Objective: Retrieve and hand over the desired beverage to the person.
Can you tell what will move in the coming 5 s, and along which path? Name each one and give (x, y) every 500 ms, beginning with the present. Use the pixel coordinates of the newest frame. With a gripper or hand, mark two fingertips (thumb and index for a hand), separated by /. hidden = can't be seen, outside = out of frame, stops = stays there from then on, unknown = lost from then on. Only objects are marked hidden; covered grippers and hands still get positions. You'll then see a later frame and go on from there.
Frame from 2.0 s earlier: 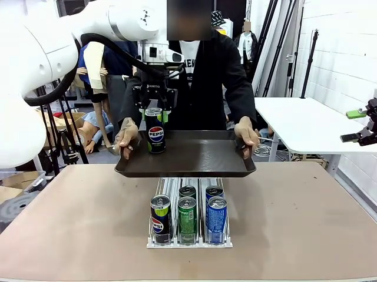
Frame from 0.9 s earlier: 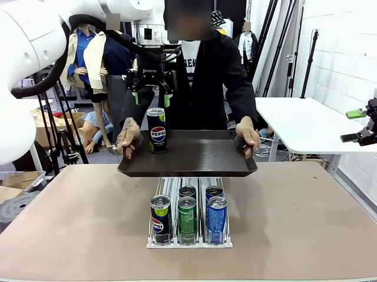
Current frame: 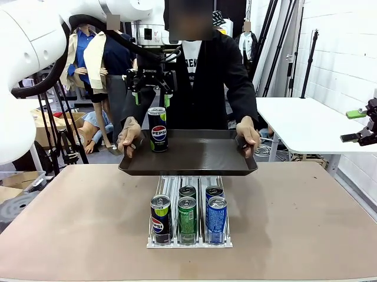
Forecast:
dark brown tray: (188, 152) (188, 151) (191, 132) (192, 113) (192, 117) (193, 132) (194, 140) (195, 141) stops
black Pepsi can: (158, 129) (158, 128) (163, 111) (168, 96) (171, 103) (175, 120) (177, 128) stops
green soda can: hidden hidden (190, 157) (190, 157) (190, 157) (190, 157) (190, 157) (190, 156) (190, 156) (189, 149) (186, 120)
hand on the left: (126, 144)/(120, 151) (127, 143)/(121, 150) (133, 125)/(129, 132) (143, 107)/(139, 113) (149, 113)/(146, 118) (156, 127)/(153, 131) (155, 132)/(151, 142) (167, 138)/(160, 149) (184, 145)/(172, 154) (194, 146)/(184, 151) (178, 122)/(192, 115)
hand on the right: (253, 143)/(257, 148) (253, 142)/(257, 148) (251, 121)/(255, 129) (241, 104)/(247, 112) (230, 113)/(236, 119) (228, 129)/(233, 133) (227, 138)/(233, 141) (228, 140)/(234, 142) stops
robot's left gripper: (166, 107)/(141, 105) (165, 103)/(139, 102) (137, 92)/(111, 100) (103, 120)/(84, 135) (88, 124)/(80, 142) (67, 127)/(64, 148) (59, 132)/(56, 154) stops

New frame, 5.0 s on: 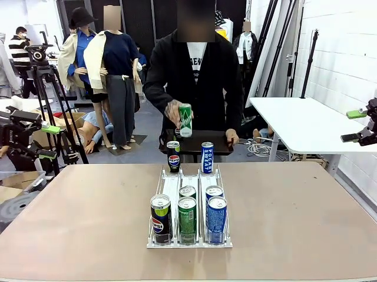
green soda can: (186, 120) (186, 112) (186, 103) (187, 104) (188, 120) (189, 136) (190, 148) (190, 155) stops
hand on the left: (178, 122)/(192, 115) (178, 115)/(192, 107) (179, 109)/(193, 98) (180, 110)/(194, 100) (181, 124)/(195, 115) (182, 138)/(196, 130) (182, 148)/(197, 142) (182, 152)/(198, 149) (161, 141)/(164, 147) (150, 135)/(148, 144) (151, 134)/(150, 142)

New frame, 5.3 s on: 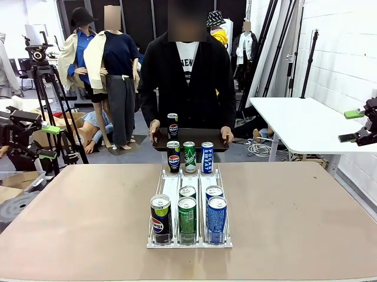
robot's right gripper: (339, 139)/(345, 117) (324, 140)/(328, 117) (291, 146)/(285, 128) (263, 155)/(251, 143) (246, 165)/(230, 161) (227, 174)/(208, 178) (210, 179)/(189, 190) (200, 186)/(178, 199) (198, 189)/(176, 205) (197, 195)/(174, 210) (200, 198)/(177, 214)

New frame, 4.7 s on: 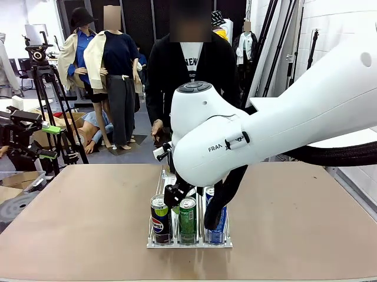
green soda can: (187, 220) (187, 220) (187, 220) (188, 220) (188, 220) (188, 220) (187, 202) (187, 155) (211, 132) (242, 128) (271, 129)
green soda can: (188, 208) (188, 208) hidden hidden hidden hidden hidden (187, 221) stops
robot's right gripper: (199, 195)/(176, 211) (200, 200)/(177, 216) (199, 203)/(178, 218) (194, 207)/(179, 216) (193, 207)/(179, 216) (193, 207)/(179, 216) (192, 184)/(177, 193) (193, 146)/(177, 153) (216, 121)/(201, 125) (253, 115)/(239, 118) (281, 118)/(267, 120)

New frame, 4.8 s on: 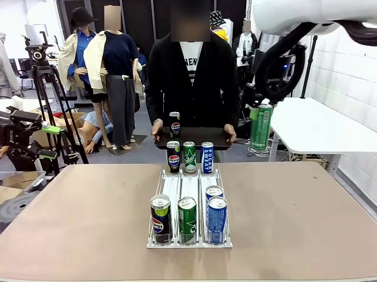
dark brown tray: (193, 139) (193, 139) (193, 139) (191, 135) (190, 130) (189, 126) (190, 125) (188, 137) (189, 151) (191, 156) (192, 156)
black Pepsi can: (175, 125) (175, 125) (175, 125) (173, 121) (171, 117) (170, 113) (166, 109) (161, 118) (158, 130) (160, 133) (162, 132)
green soda can: (261, 126) (287, 133) (292, 136) (291, 136) (291, 136) (291, 136) (291, 136) (291, 136) (289, 136) (267, 132) (232, 128)
hand on the left: (154, 133)/(154, 140) (154, 133)/(154, 140) (154, 133)/(154, 140) (152, 130)/(152, 136) (151, 126)/(149, 132) (149, 122)/(147, 129) (143, 118)/(138, 127) (134, 127)/(129, 138) (129, 141)/(122, 150) stops
hand on the right: (230, 133)/(234, 140) (230, 133)/(234, 140) (230, 133)/(234, 140) (229, 129)/(233, 136) (228, 125)/(232, 132) (227, 120)/(231, 127) (237, 118)/(240, 126) (242, 127)/(248, 135) (249, 140)/(256, 146) (253, 144)/(260, 149) (255, 144)/(261, 150)
robot's right gripper: (269, 116)/(255, 119) (294, 120)/(280, 123) (299, 124)/(285, 126) (298, 125)/(285, 128) (298, 125)/(285, 128) (298, 125)/(285, 128) (298, 125)/(285, 128) (298, 125)/(285, 128) (298, 125)/(285, 128) (282, 115)/(269, 118) (241, 113)/(228, 116)

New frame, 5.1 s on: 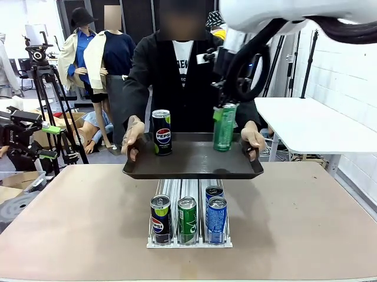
green soda can: (225, 127) (210, 134) (207, 139) (207, 136) (207, 135) stops
robot's right gripper: (233, 115)/(220, 118) (213, 121)/(202, 127) (211, 126)/(200, 132) (212, 123)/(201, 129) (216, 118)/(199, 126) (219, 108)/(201, 117) (221, 108)/(203, 117) (221, 108)/(203, 117) (221, 108)/(203, 117) (241, 97)/(221, 102) (275, 102)/(255, 96)

